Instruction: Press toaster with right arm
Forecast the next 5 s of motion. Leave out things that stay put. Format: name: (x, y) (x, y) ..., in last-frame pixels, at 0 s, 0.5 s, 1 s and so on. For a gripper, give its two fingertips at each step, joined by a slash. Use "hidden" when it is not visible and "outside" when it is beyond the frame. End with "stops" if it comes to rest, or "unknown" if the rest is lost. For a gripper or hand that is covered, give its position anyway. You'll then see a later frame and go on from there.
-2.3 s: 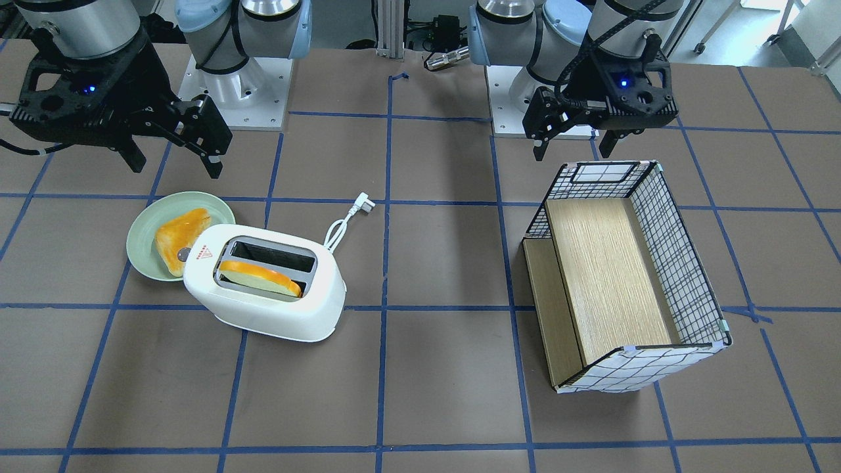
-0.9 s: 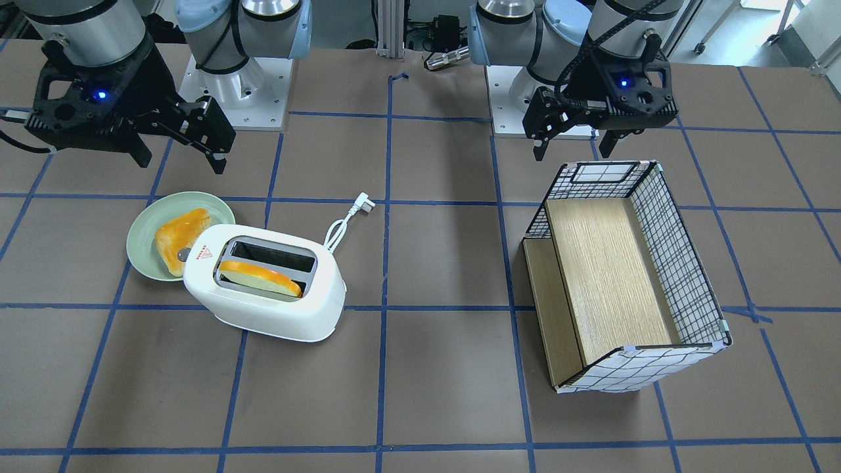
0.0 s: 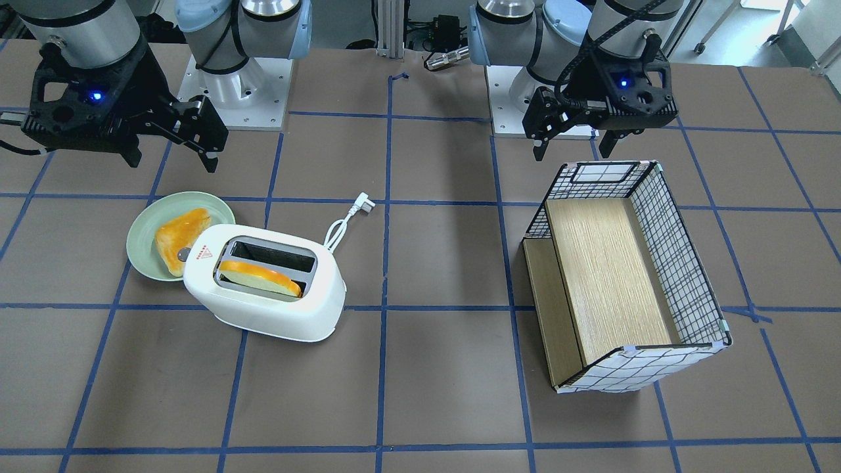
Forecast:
robot's right gripper: (210, 166)/(140, 160) (211, 165)/(140, 161) (211, 165)/(140, 161) (212, 167)/(141, 162) (211, 167)/(140, 162) (212, 167)/(141, 163) (212, 167)/(141, 163) (173, 178)/(99, 178) (84, 209)/(39, 218) (108, 235)/(102, 237) (154, 245)/(153, 245)

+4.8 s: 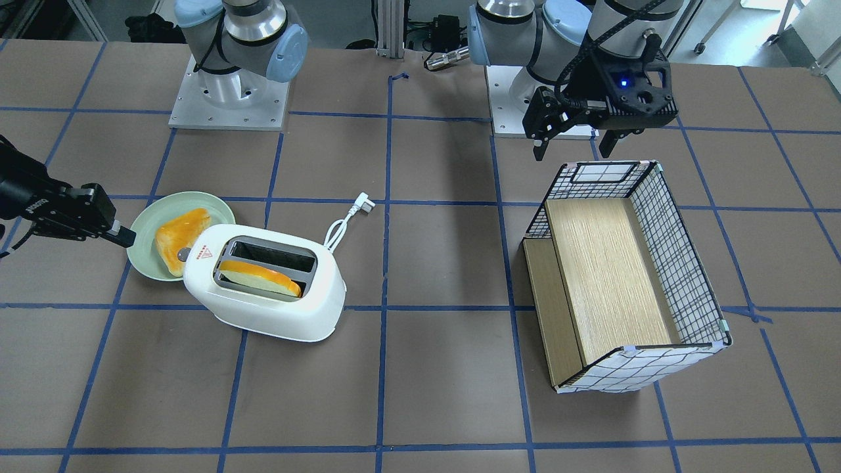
robot's right gripper: (133, 240)/(133, 240) (169, 247)/(169, 247) (185, 247)/(185, 247) (190, 250)/(190, 250) (189, 258)/(189, 258) (189, 260)/(189, 260) (193, 262)/(193, 262) (176, 257)/(176, 257) (128, 221)/(128, 221) (85, 179)/(55, 176) (116, 161)/(57, 146)

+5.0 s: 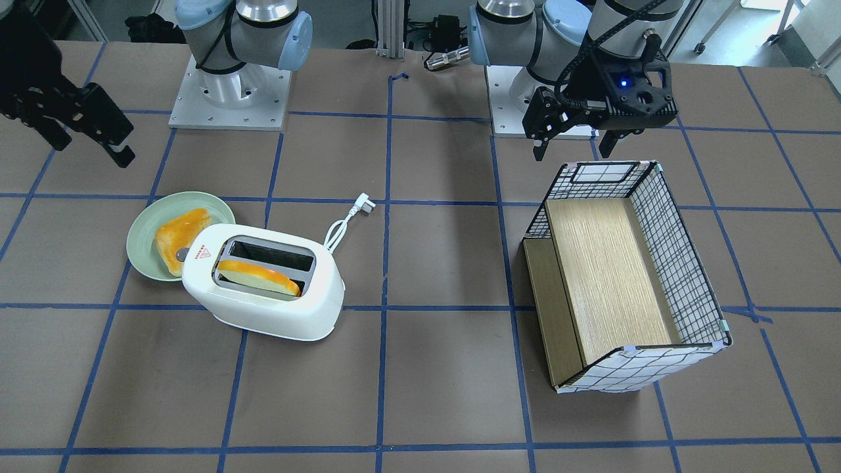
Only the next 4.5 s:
robot's right gripper: (123, 161)/(64, 146) (188, 167)/(129, 149) (261, 177)/(193, 173) (245, 184)/(178, 182) (235, 185)/(162, 181) (233, 186)/(163, 186) (212, 186)/(141, 182) (198, 174)/(126, 167) (204, 175)/(134, 169) (214, 175)/(145, 171)

